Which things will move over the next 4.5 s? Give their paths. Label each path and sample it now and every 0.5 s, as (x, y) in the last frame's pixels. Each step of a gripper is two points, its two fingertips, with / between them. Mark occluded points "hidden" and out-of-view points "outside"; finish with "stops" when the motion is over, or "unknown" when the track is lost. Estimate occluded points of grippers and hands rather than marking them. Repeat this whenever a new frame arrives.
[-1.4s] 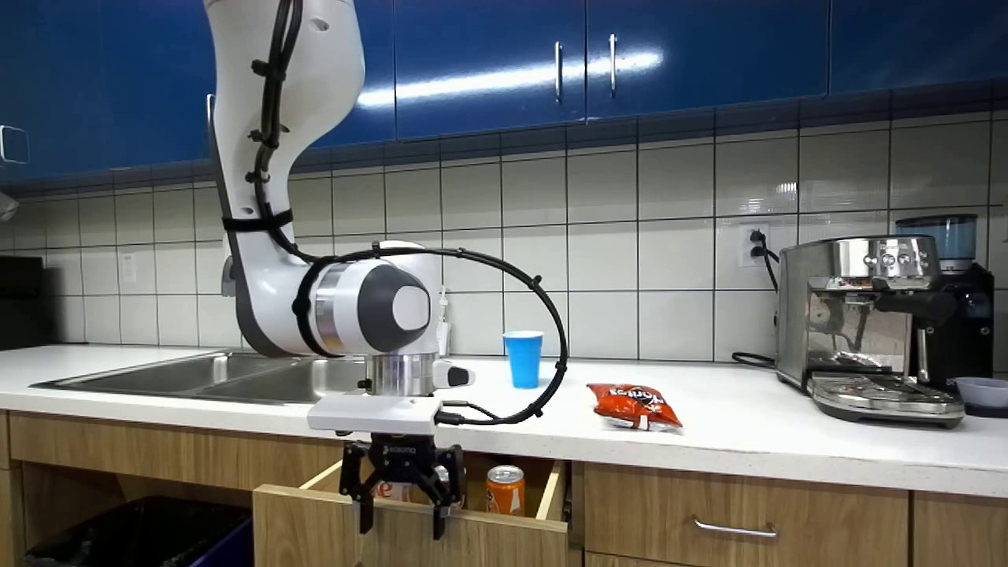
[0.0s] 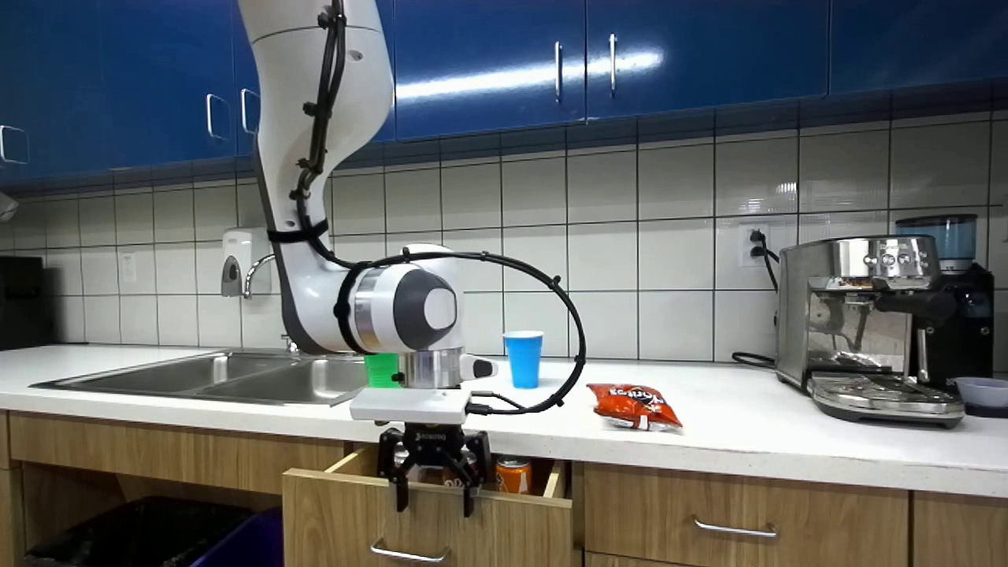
wooden drawer with metal handle: (441, 526) (445, 520) (449, 515) stops
gripper: (466, 513)/(404, 510) (474, 504)/(413, 502) (479, 497)/(421, 496) (487, 493)/(429, 492) (490, 491)/(433, 490) (490, 490)/(432, 489) (486, 479)/(425, 477) (492, 450)/(430, 447) (496, 411)/(433, 411) (496, 402)/(433, 404)

